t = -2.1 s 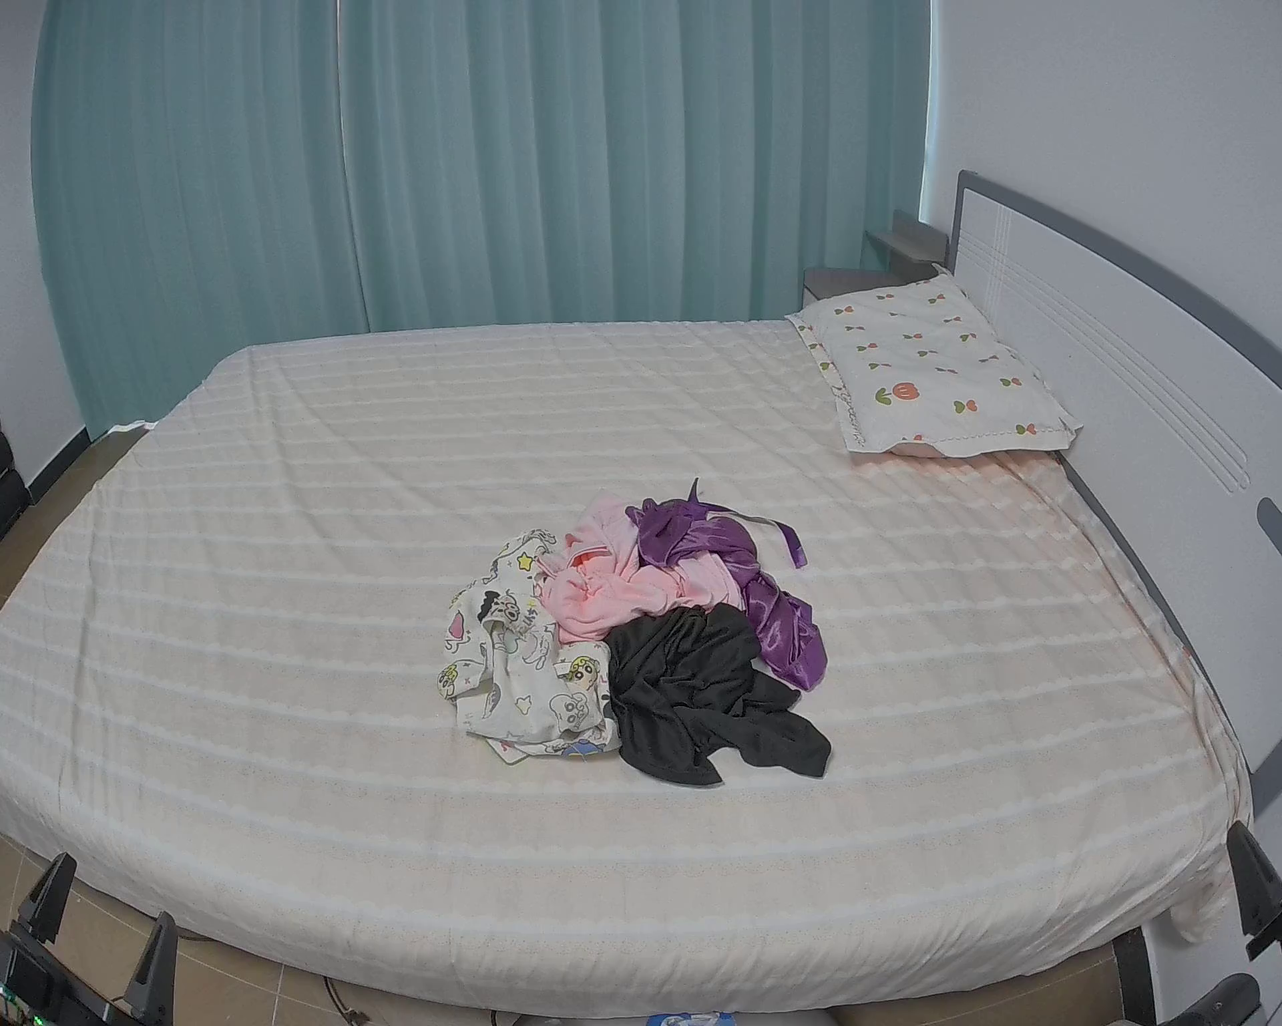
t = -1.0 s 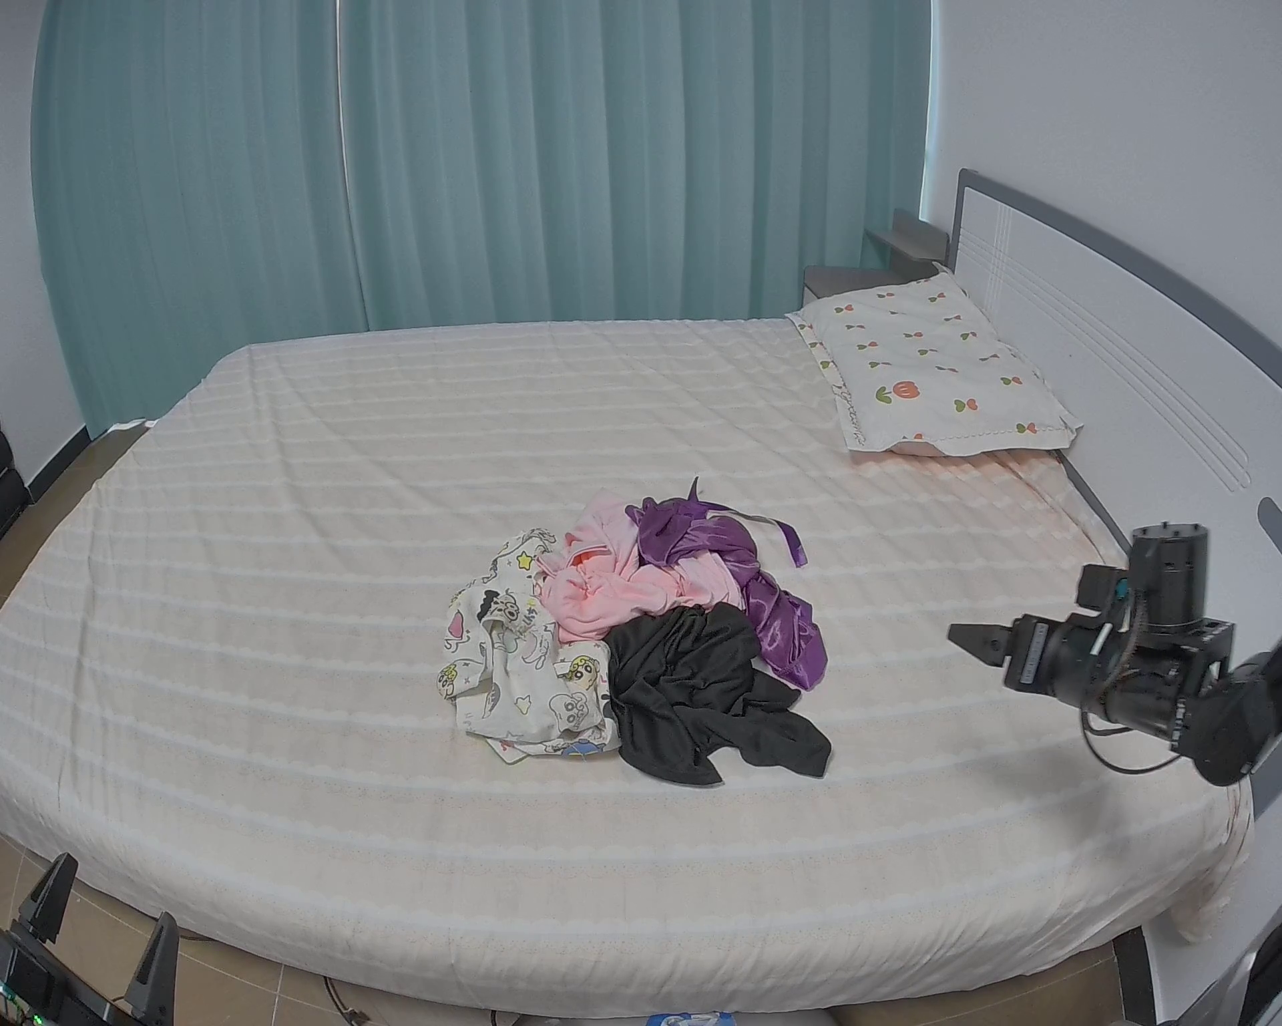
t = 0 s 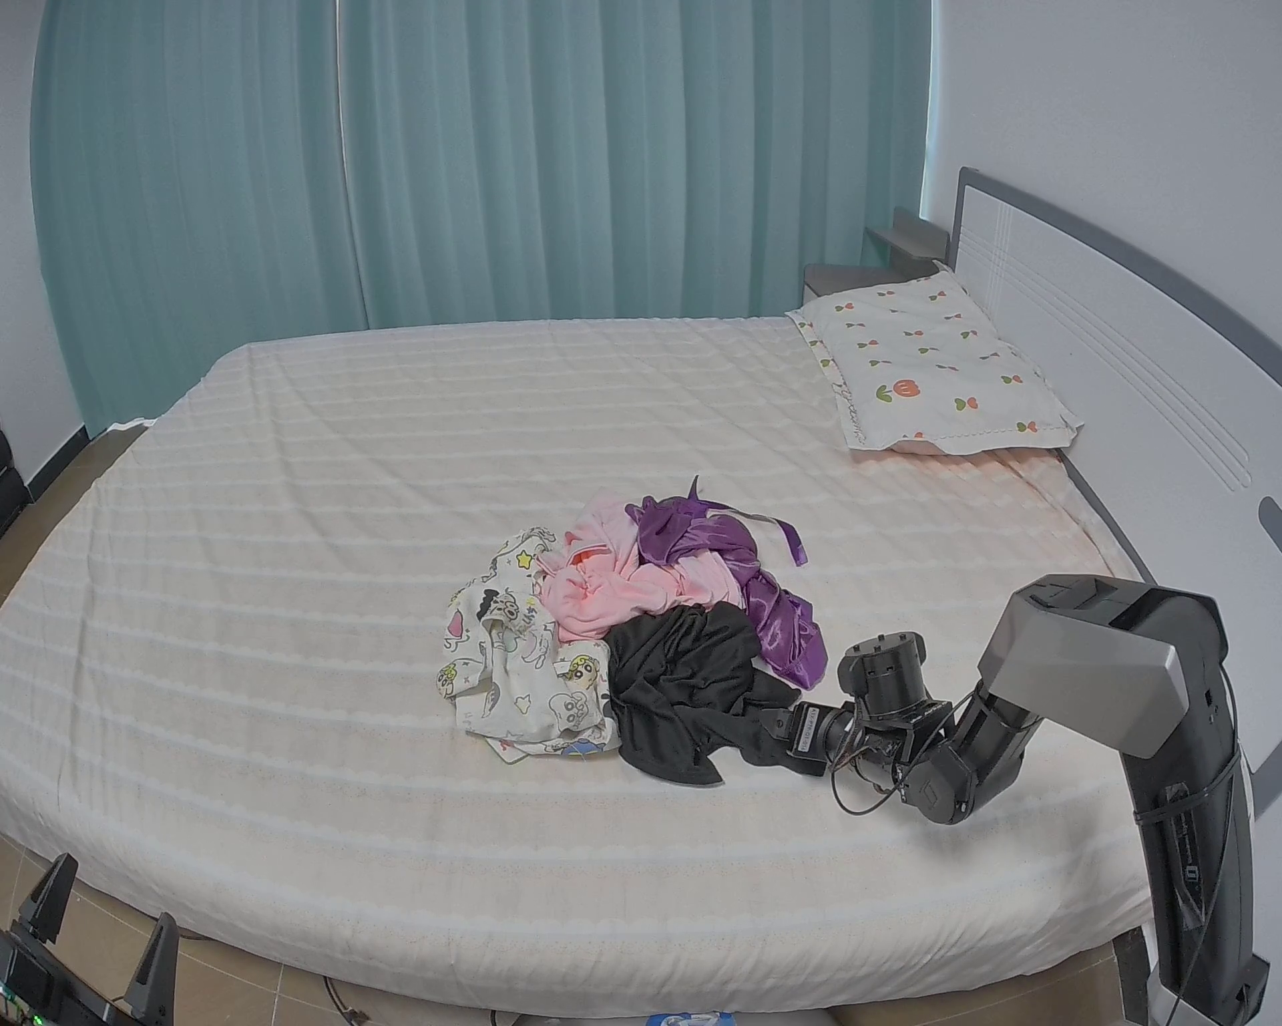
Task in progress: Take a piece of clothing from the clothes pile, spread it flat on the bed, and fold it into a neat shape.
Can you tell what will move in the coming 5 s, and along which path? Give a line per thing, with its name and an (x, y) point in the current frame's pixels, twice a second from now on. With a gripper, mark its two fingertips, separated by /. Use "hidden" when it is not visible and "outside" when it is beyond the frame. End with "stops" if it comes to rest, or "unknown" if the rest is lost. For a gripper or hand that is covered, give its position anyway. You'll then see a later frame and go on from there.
black T-shirt: (705, 693) (706, 693) (707, 693) (711, 693) (713, 693) (717, 693) (720, 691) (721, 691) (721, 691) (722, 690) (736, 671)
robot's left gripper: (72, 858)/(167, 916) (72, 858)/(167, 916) (1, 779)/(77, 841) (96, 652)/(179, 676) (333, 651)/(441, 652) (558, 723)/(656, 718) (642, 751)/(730, 743) (621, 760)/(710, 752) (607, 757)/(699, 750) (642, 765)/(654, 765) (632, 726)/(637, 724)
robot's right gripper: (769, 710)/(846, 724) (788, 728)/(796, 730) (805, 721)/(809, 724) (822, 704)/(826, 707) (832, 699)/(835, 703) (841, 688)/(844, 691) (853, 678)/(856, 682) (860, 673)/(863, 676) (860, 674)/(862, 678) (858, 672)/(861, 676) (865, 625)/(867, 629)

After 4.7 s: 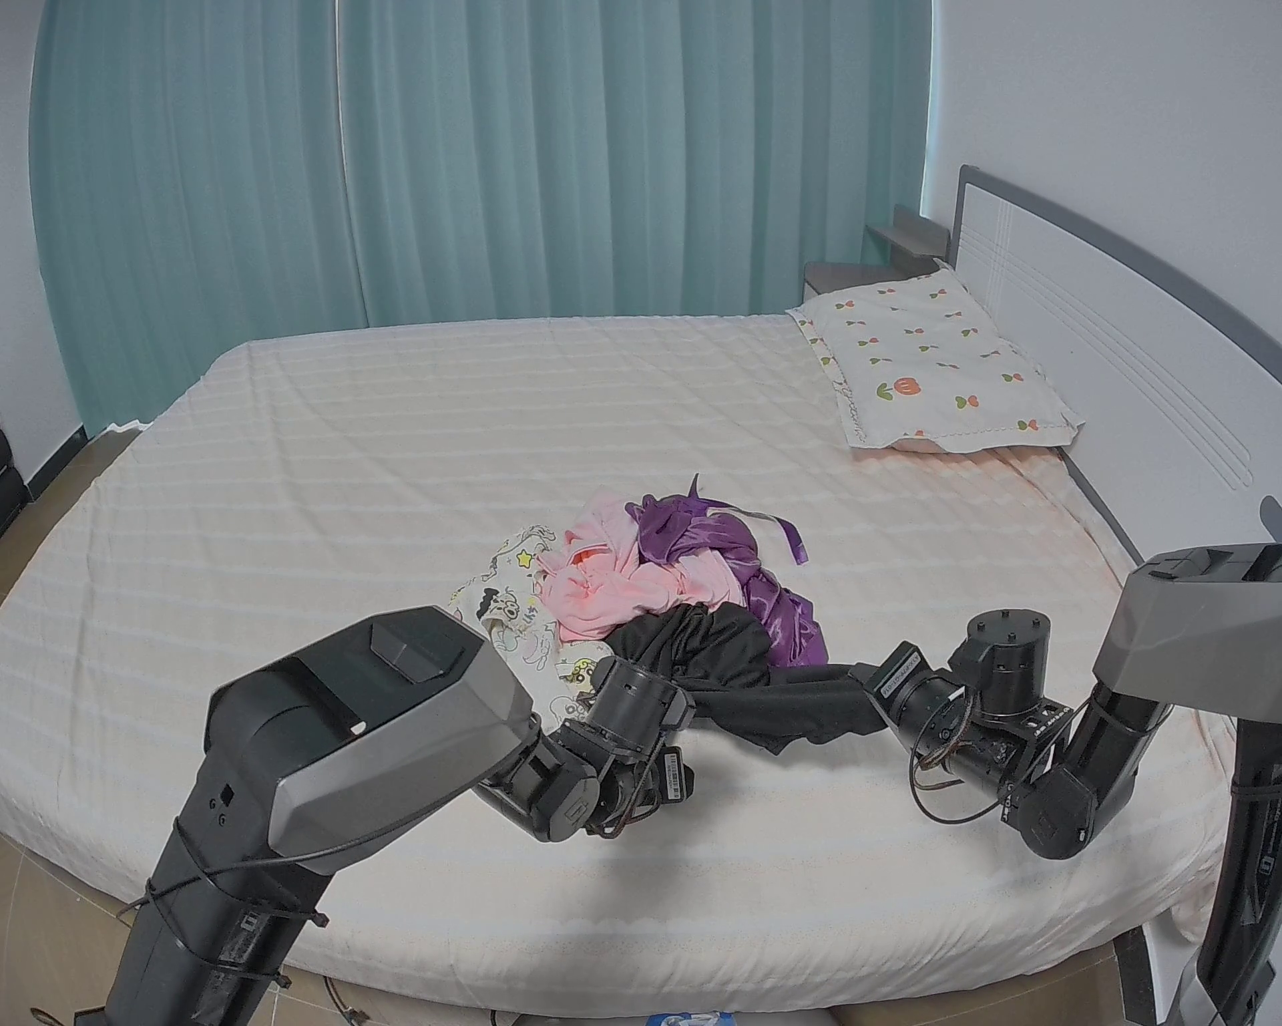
black T-shirt: (723, 689) (745, 659) (722, 597) (708, 614) (696, 651) (688, 659) (682, 648) (677, 637) (667, 652) (657, 667) (660, 676)
robot's left gripper: (636, 769)/(642, 769) (620, 654)/(626, 652) (466, 436)/(472, 431) (447, 546)/(452, 540) (443, 591)/(448, 586) (440, 582)/(445, 577) (408, 551)/(413, 546) (375, 530)/(379, 524) (352, 528)/(356, 522) (347, 546)/(351, 540) (359, 539)/(362, 533)
robot's right gripper: (859, 658)/(862, 662) (882, 552)/(885, 556) (967, 295)/(968, 301) (933, 391)/(935, 396) (915, 427)/(917, 432) (912, 424)/(914, 428) (882, 412)/(885, 416) (866, 382)/(869, 387) (849, 367)/(852, 371) (834, 393)/(837, 397) (827, 409)/(830, 413)

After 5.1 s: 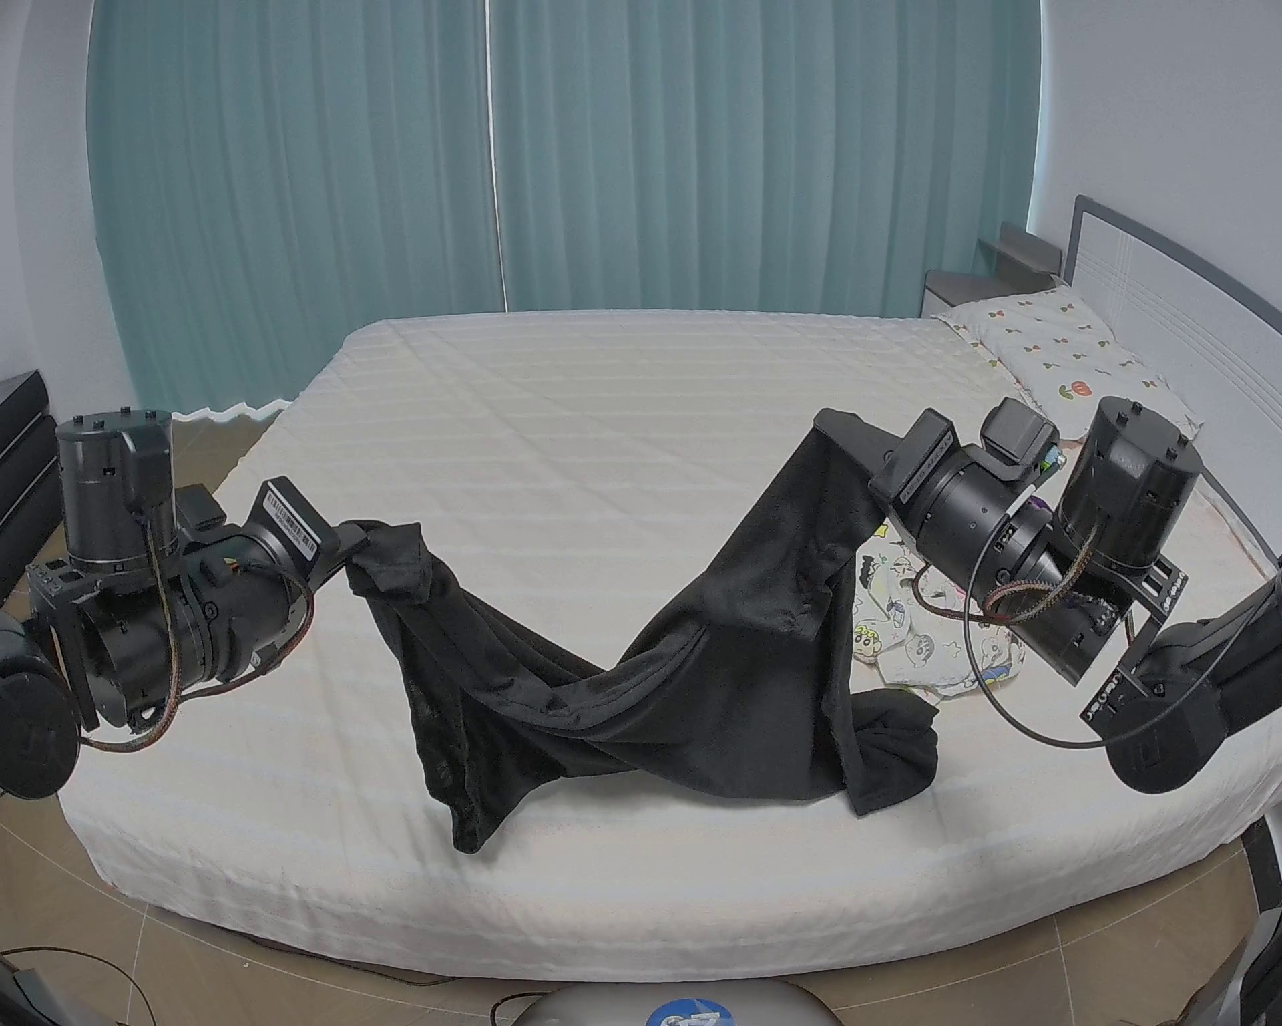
black T-shirt: (661, 677) (665, 713) (706, 672) (734, 653) (728, 674) (707, 706) (685, 737) (678, 766) (677, 814) (675, 807) (672, 800)
robot's left gripper: (359, 550)/(363, 544) (367, 598)/(371, 592) (363, 607)/(367, 600) (313, 514)/(316, 506) (365, 513)/(368, 506) (396, 547)/(400, 541) (421, 567)/(424, 561) (441, 588)/(449, 576) (415, 642)/(458, 566) (423, 655)/(470, 583) (427, 690)/(479, 624)
robot's right gripper: (830, 415)/(834, 420) (865, 479)/(868, 483) (974, 478)/(975, 482) (1125, 148)/(1123, 156) (914, 211)/(916, 217) (849, 257)/(852, 262) (839, 330)/(842, 333) (831, 414)/(836, 418) (821, 475)/(875, 521) (848, 531)/(905, 574) (868, 592)/(925, 636)

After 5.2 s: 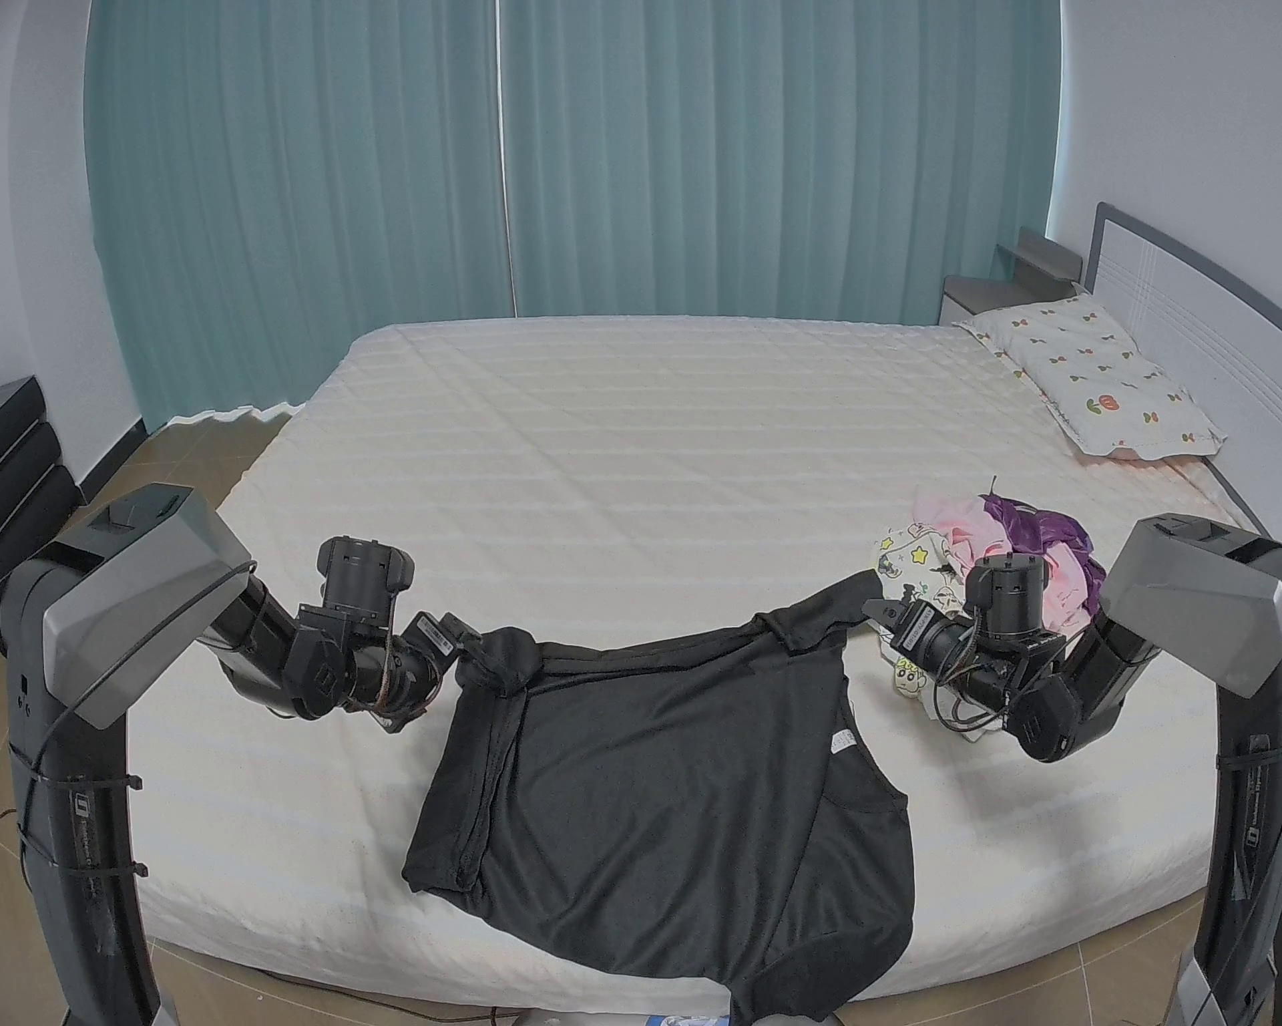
robot's left gripper: (425, 714)/(479, 648) (420, 830)/(496, 784) (421, 846)/(493, 825) (402, 872)/(407, 871) (325, 901)/(331, 901) (314, 926)/(319, 925) (316, 925)/(320, 924) (316, 936)/(321, 936) (289, 913)/(375, 892) (380, 755)/(458, 709) (488, 722)/(565, 677)
robot's right gripper: (874, 604)/(931, 649) (878, 633)/(937, 677) (868, 644)/(930, 686) (869, 650)/(931, 691) (879, 714)/(946, 744) (857, 819)/(929, 831) (899, 874)/(903, 873) (979, 888)/(984, 887) (949, 834)/(1021, 834) (911, 774)/(980, 793) (897, 771)/(965, 791)

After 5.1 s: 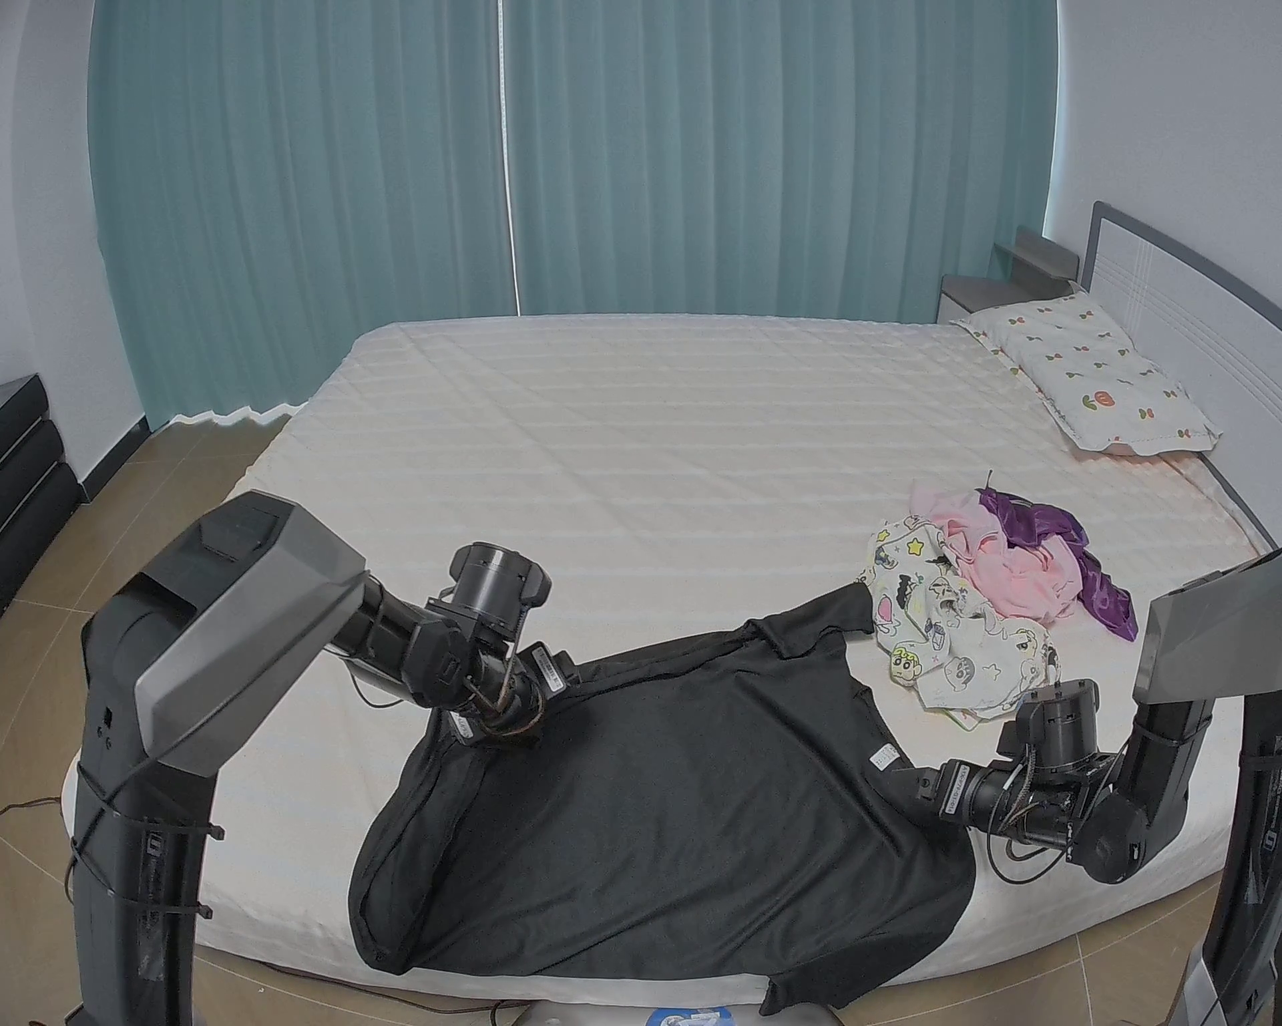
robot's left gripper: (499, 727)/(576, 683) (483, 725)/(552, 696) (467, 676)/(472, 674) (408, 626)/(412, 624) (380, 668)/(438, 619) (390, 693)/(442, 628) (398, 713)/(439, 633) (397, 725)/(434, 640) (395, 731)/(432, 646) stops
robot's right gripper: (896, 771)/(964, 791) (895, 772)/(964, 791) (896, 769)/(965, 789) (884, 697)/(944, 735) (850, 613)/(909, 657) (776, 578)/(835, 630) (743, 576)/(802, 625) (735, 581)/(788, 634) (775, 557)/(778, 560) (810, 566)/(826, 579) (828, 625)/(886, 659)

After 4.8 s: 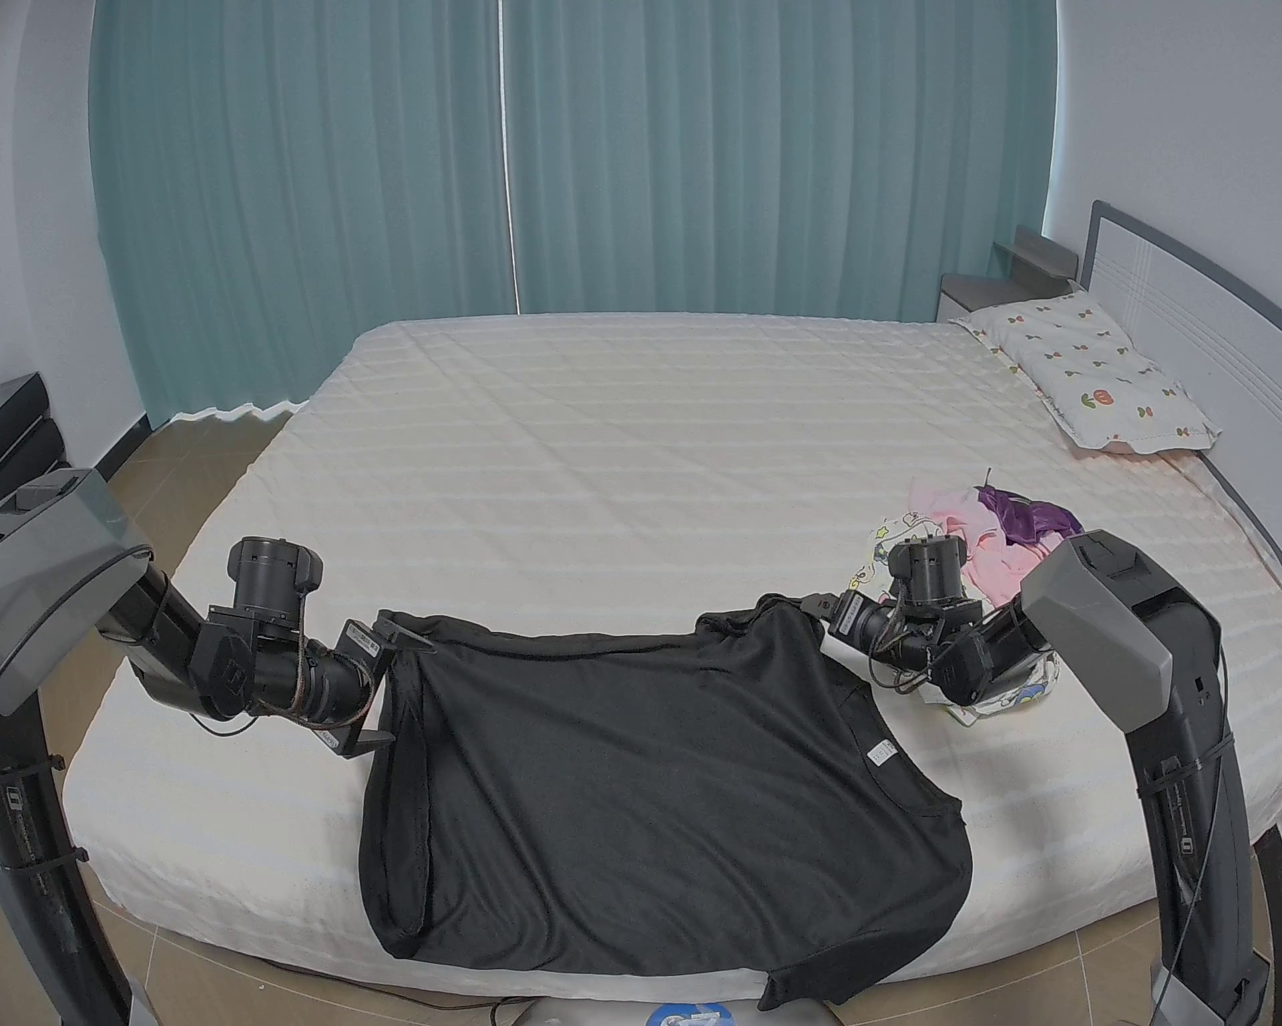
robot's right gripper: (813, 605)/(872, 639) (832, 642)/(888, 676) (873, 652)/(876, 655) (855, 634)/(890, 663) (837, 655)/(878, 687) (876, 669)/(880, 672) (920, 666)/(925, 669) (871, 637)/(937, 671) (806, 556)/(863, 609) (784, 592)/(836, 644) (780, 544)/(817, 605)

